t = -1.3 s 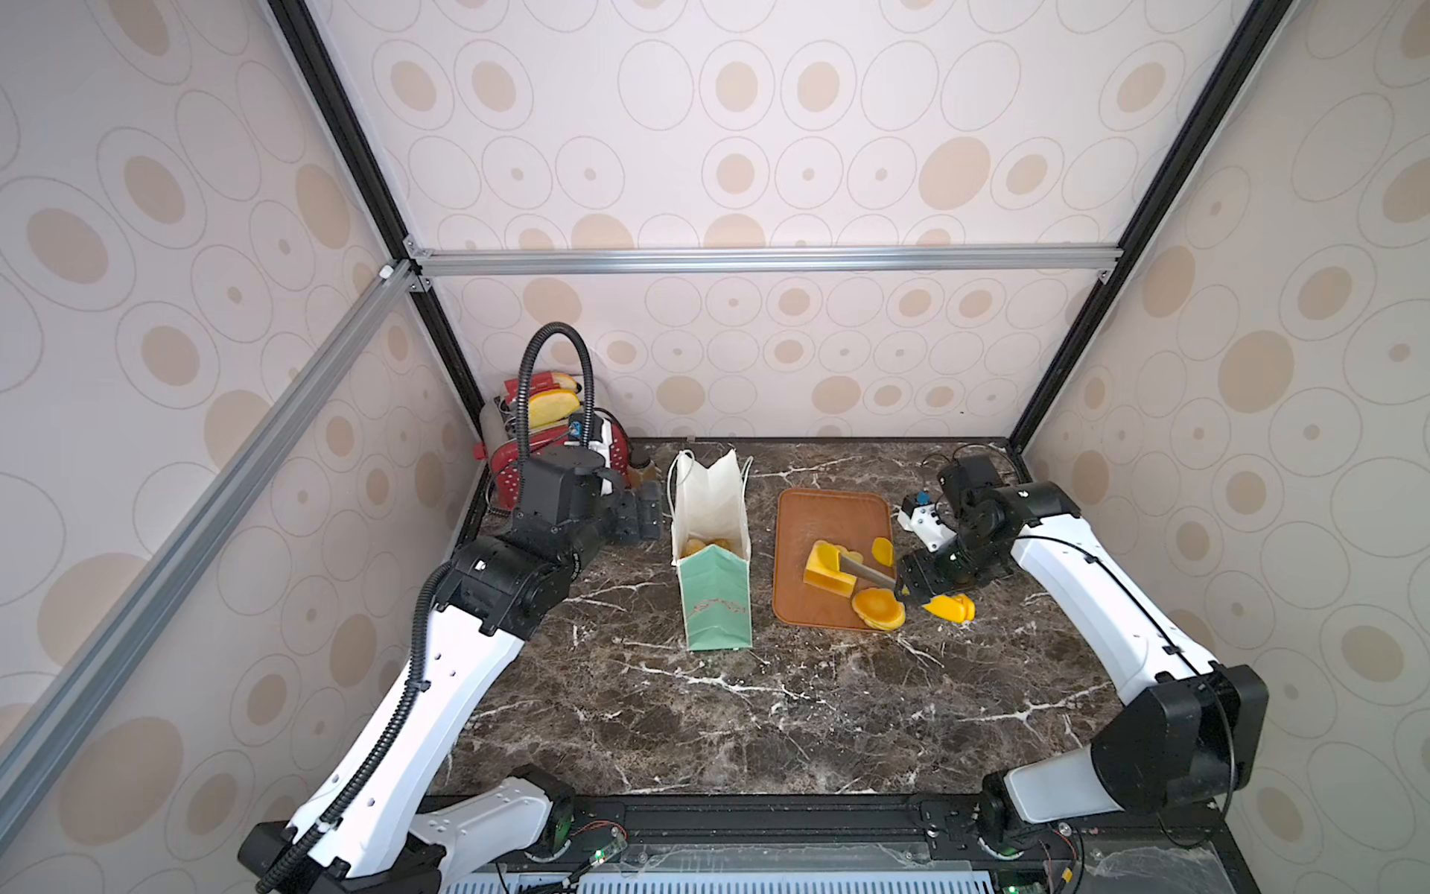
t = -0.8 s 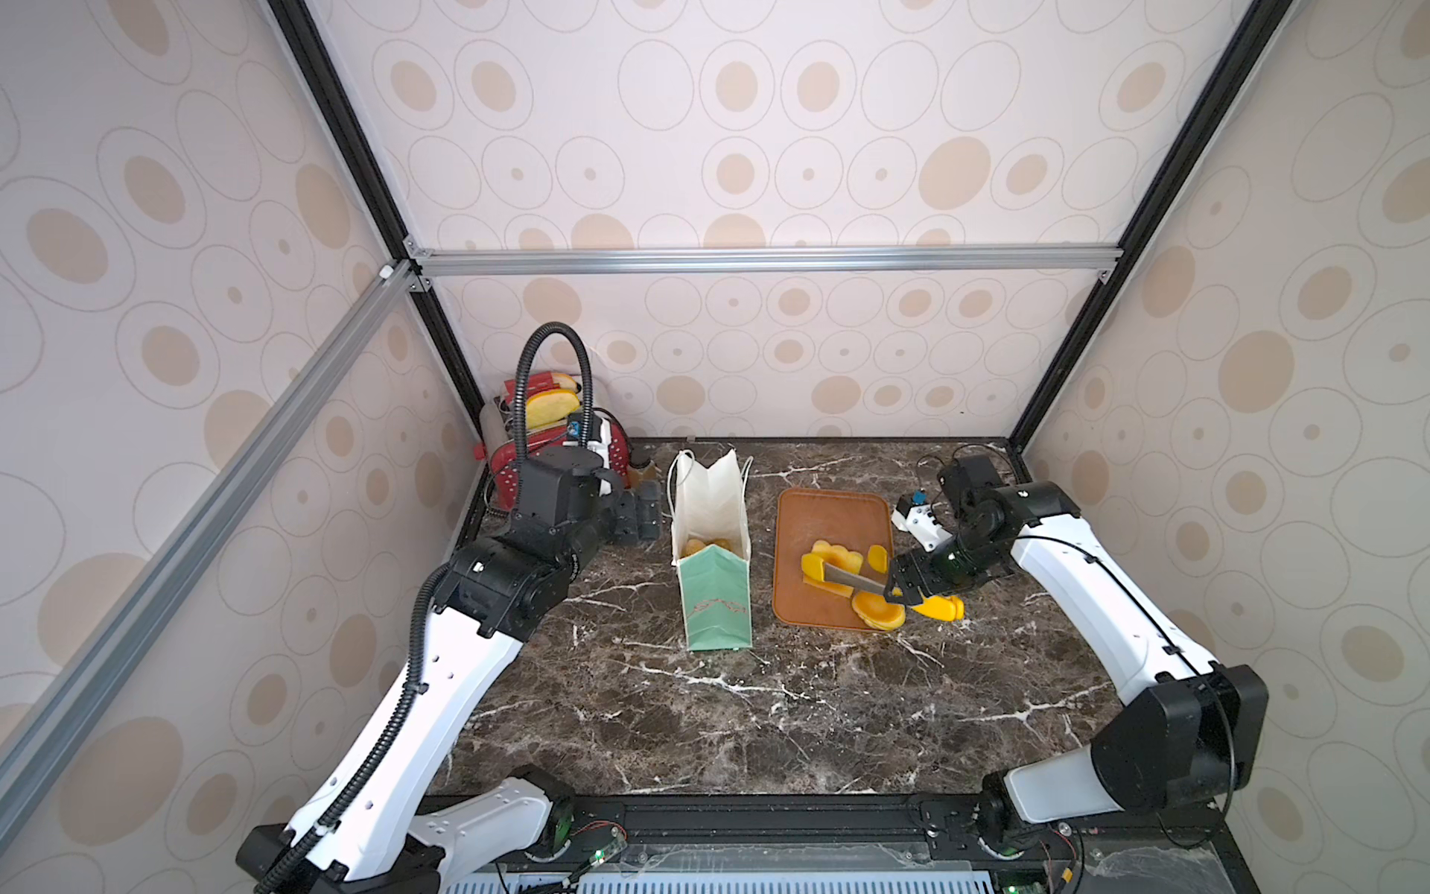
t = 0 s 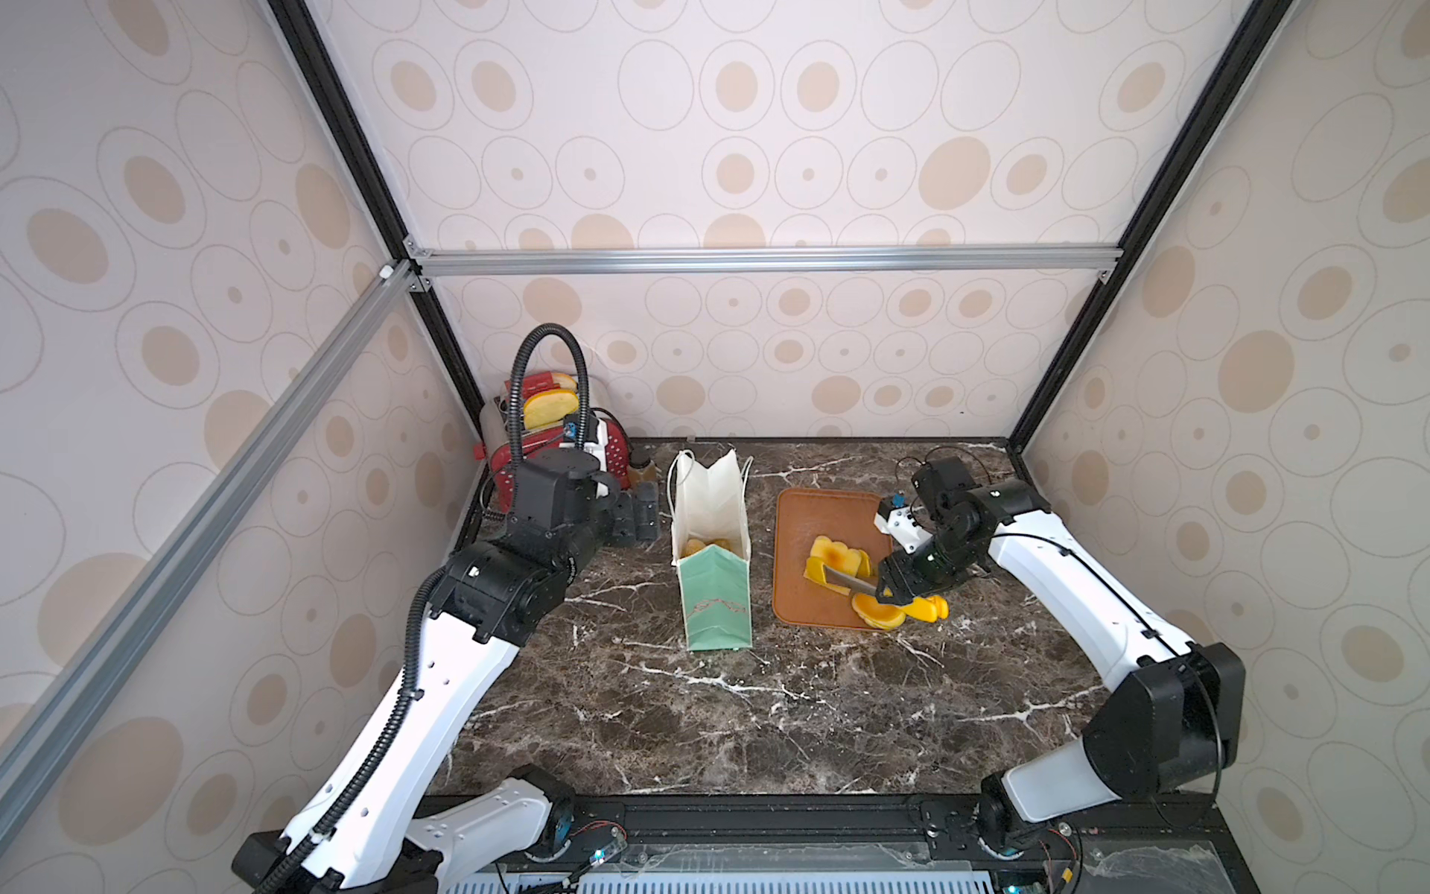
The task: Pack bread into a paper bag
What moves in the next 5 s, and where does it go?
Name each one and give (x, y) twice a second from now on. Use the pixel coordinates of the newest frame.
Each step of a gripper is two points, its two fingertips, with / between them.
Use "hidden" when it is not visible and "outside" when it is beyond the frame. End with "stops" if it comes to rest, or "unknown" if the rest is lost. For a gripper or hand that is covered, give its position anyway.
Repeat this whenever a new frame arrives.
yellow-tipped metal tongs: (880, 586) (892, 536) (873, 493) (827, 485) (803, 493) (799, 494) (814, 487) (840, 476) (929, 481) (972, 614) (930, 628)
ridged golden bread roll: (838, 561) (842, 490) (803, 430) (738, 414) (713, 424) (709, 427) (707, 475) (704, 554) stops
right gripper: (876, 595)/(891, 581) (886, 549)/(903, 534) (876, 515)/(893, 498) (841, 514)/(859, 495) (817, 522)/(838, 503) (812, 523)/(832, 505) (824, 518)/(849, 497) (847, 510)/(878, 483) (920, 507)/(961, 492) (952, 617)/(988, 603) (918, 637)/(945, 617)

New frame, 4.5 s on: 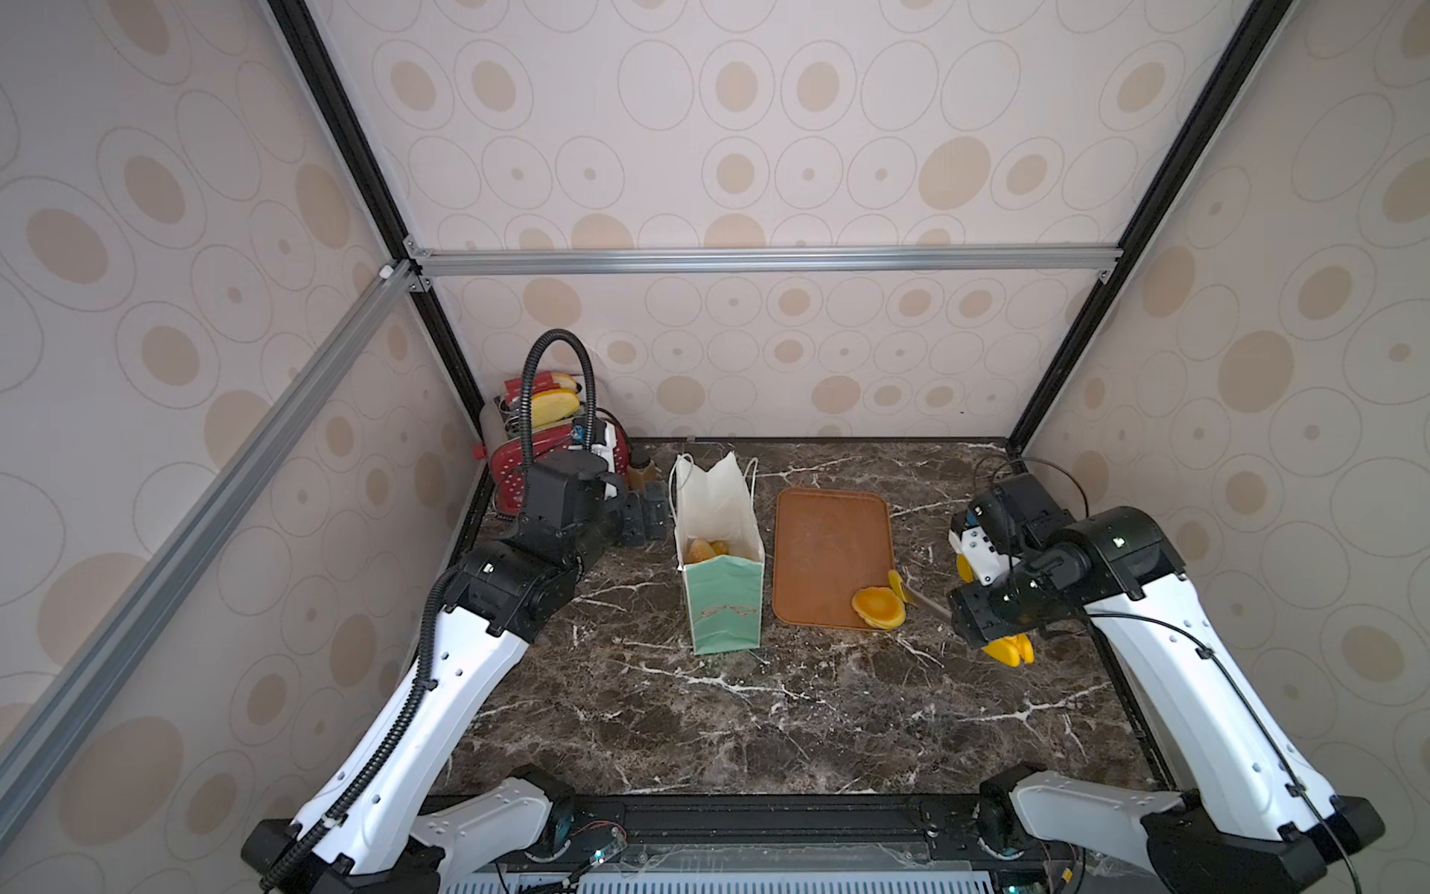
yellow-tipped metal tongs: (972, 615) (929, 628) (915, 625) (915, 597) (863, 493) (812, 477) (789, 500) (879, 624) (909, 656) stops
round golden bun: (878, 608) (878, 608) (878, 606) (868, 568) (789, 441) (728, 426) (725, 522) hidden hidden hidden hidden
mint green paper bag: (719, 559) (719, 559) (719, 559) (719, 559) (719, 559) (719, 559) (719, 559) (793, 571) (817, 574) stops
left gripper: (673, 521)/(670, 501) (677, 519)/(675, 498) (677, 519)/(675, 498) (677, 519)/(675, 498) (677, 519)/(675, 498) (677, 519)/(675, 498) (677, 519)/(675, 498) (668, 517)/(666, 495) (611, 531)/(624, 519) (543, 550)/(574, 550) (552, 568)/(576, 568)
right gripper: (952, 617)/(988, 603) (918, 637)/(945, 617) (906, 633)/(925, 618) (908, 604)/(925, 589) (871, 510)/(887, 495) (826, 494)/(841, 481) (811, 502)/(835, 480) (834, 486)/(866, 460) (882, 525)/(902, 502) (934, 579)/(938, 559) (936, 581)/(943, 563)

